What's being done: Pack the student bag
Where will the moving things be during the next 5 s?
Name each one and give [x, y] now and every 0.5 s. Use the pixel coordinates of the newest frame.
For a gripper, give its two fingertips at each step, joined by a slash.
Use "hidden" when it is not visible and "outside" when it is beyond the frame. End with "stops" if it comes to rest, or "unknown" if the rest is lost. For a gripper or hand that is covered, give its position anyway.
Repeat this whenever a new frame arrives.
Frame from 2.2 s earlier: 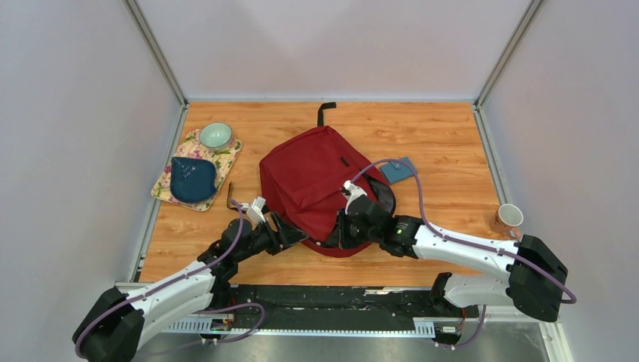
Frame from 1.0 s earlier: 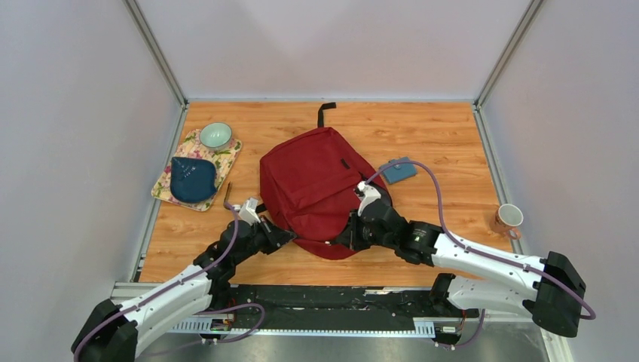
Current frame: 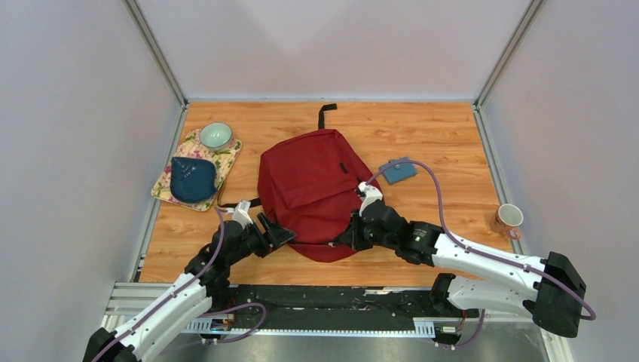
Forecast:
robot's left gripper: [285, 241]/[294, 233] [297, 242]/[305, 233] [301, 235]/[301, 235] [290, 236]/[290, 236] [283, 237]/[283, 237] [276, 214]/[291, 212] [268, 220]/[289, 224] [258, 209]/[279, 214] [323, 227]/[338, 248] [341, 228]/[354, 250] [343, 242]/[348, 250]
robot's right gripper: [341, 238]/[341, 238] [333, 243]/[333, 243] [334, 239]/[334, 239] [355, 231]/[355, 231] [366, 238]/[366, 238] [366, 239]/[366, 239] [364, 236]/[364, 236] stops

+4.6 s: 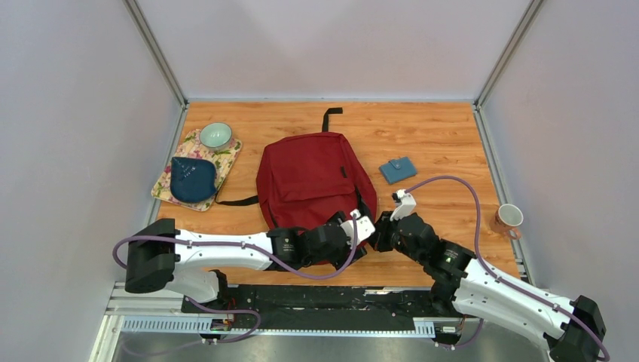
robot's left gripper: [343, 232]/[355, 253] [345, 245]/[346, 246] [339, 251]/[339, 251] [332, 254]/[332, 254] [325, 247]/[339, 262] [344, 239]/[351, 246] [341, 251]/[341, 251] [338, 257]/[338, 257] [337, 256]/[337, 256] [325, 263]/[325, 263] [322, 264]/[322, 264]
robot's right gripper: [362, 233]/[362, 233] [362, 232]/[362, 232] [366, 226]/[366, 226] [364, 222]/[364, 222] [355, 220]/[355, 220] [358, 224]/[358, 224] [362, 226]/[362, 226] [360, 222]/[360, 222] [362, 213]/[362, 213] [361, 215]/[361, 215] [355, 210]/[355, 210]

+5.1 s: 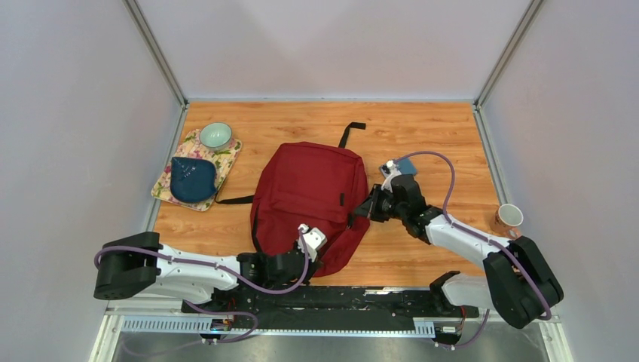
robot's left gripper: [322, 264]/[322, 264] [323, 254]/[339, 272] [339, 245]/[354, 262] [347, 255]/[348, 256] [350, 255]/[350, 256] [350, 255]/[351, 256] [350, 255]/[351, 255] [351, 255]/[351, 255] [352, 257]/[352, 257] [341, 260]/[341, 260] [332, 256]/[344, 271]
robot's right gripper: [355, 209]/[355, 209] [359, 207]/[359, 207] [369, 225]/[369, 225] [364, 230]/[371, 232] [363, 225]/[372, 229] [359, 227]/[364, 229] [358, 227]/[362, 230] [359, 226]/[359, 226] [354, 216]/[354, 216] [361, 209]/[361, 209] [364, 199]/[372, 201]

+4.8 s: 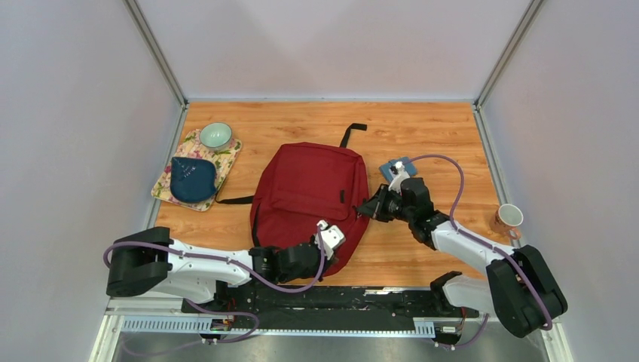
robot's left gripper: [337, 260]/[337, 260] [325, 231]/[343, 248] [333, 186]/[356, 195] [340, 190]/[360, 198] [340, 190]/[355, 195] [344, 191]/[350, 194] [348, 193]/[348, 193] [345, 191]/[345, 191] [344, 191]/[344, 191] [340, 191]/[340, 191] [287, 185]/[287, 185]
robot's right gripper: [359, 207]/[359, 207] [369, 199]/[380, 202] [367, 212]/[378, 217] [368, 215]/[378, 220] [368, 214]/[378, 219] [368, 216]/[378, 222] [366, 218]/[376, 223] [354, 206]/[361, 211] [347, 206]/[352, 210] [350, 207]/[350, 207] [353, 209]/[353, 209]

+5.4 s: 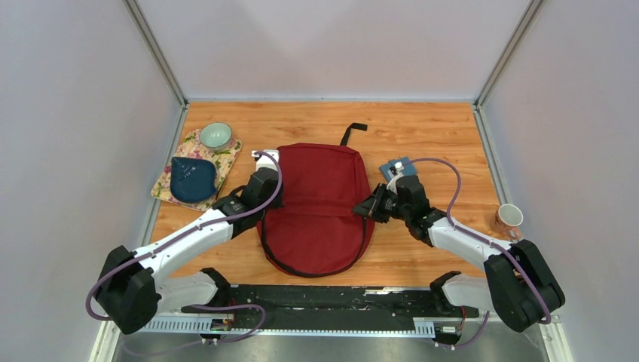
small blue wallet: [397, 170] [397, 170] [397, 170] [397, 170] [397, 170] [397, 170] [390, 172] [381, 172] [378, 171] [382, 165] [388, 156]
robot's left gripper: [276, 191]/[276, 191] [261, 195]/[278, 195] [246, 200]/[268, 198] [255, 204]/[277, 203] [272, 206]/[292, 206] [278, 210]/[297, 211] [279, 213]/[298, 214] [280, 216]/[299, 217] [280, 216]/[299, 217] [280, 215]/[298, 216] [282, 205]/[301, 205]
robot's right gripper: [353, 209]/[353, 209] [355, 205]/[363, 209] [365, 202]/[373, 206] [378, 186]/[389, 194] [414, 153]/[427, 166] [409, 143]/[419, 154] [401, 163]/[407, 170] [393, 168]/[396, 172] [389, 167]/[390, 168] [394, 160]/[394, 160] [407, 145]/[407, 145]

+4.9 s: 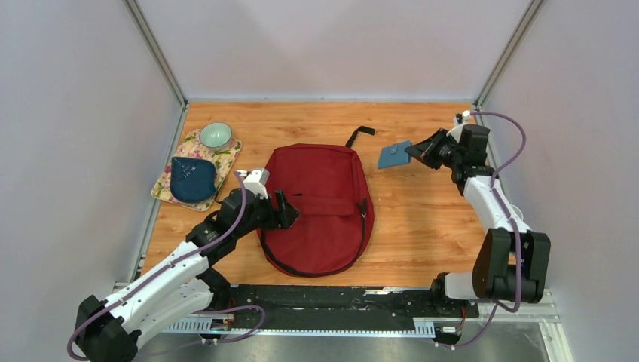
small blue wallet: [395, 155] [366, 160] [353, 171] [345, 176] [338, 181] [329, 184] [327, 184] [328, 184] [345, 187] [363, 192] [364, 195]
robot's left gripper: [280, 211]/[299, 212] [301, 187]/[317, 188] [315, 176]/[325, 175] [324, 172]/[326, 170] [326, 174]/[326, 174] [316, 177]/[316, 177] [316, 177]/[316, 177] [317, 178]/[317, 178] [309, 183]/[318, 181] [303, 165]/[320, 172] [296, 181]/[311, 194]
robot's right gripper: [407, 149]/[407, 149] [381, 153]/[381, 153] [356, 167]/[356, 167] [353, 168]/[353, 168] [352, 170]/[352, 171] [356, 194]/[363, 198] [335, 196]/[341, 200] [333, 188]/[333, 188] [351, 191]/[351, 192] [368, 199]/[369, 199] [369, 201]/[370, 201]

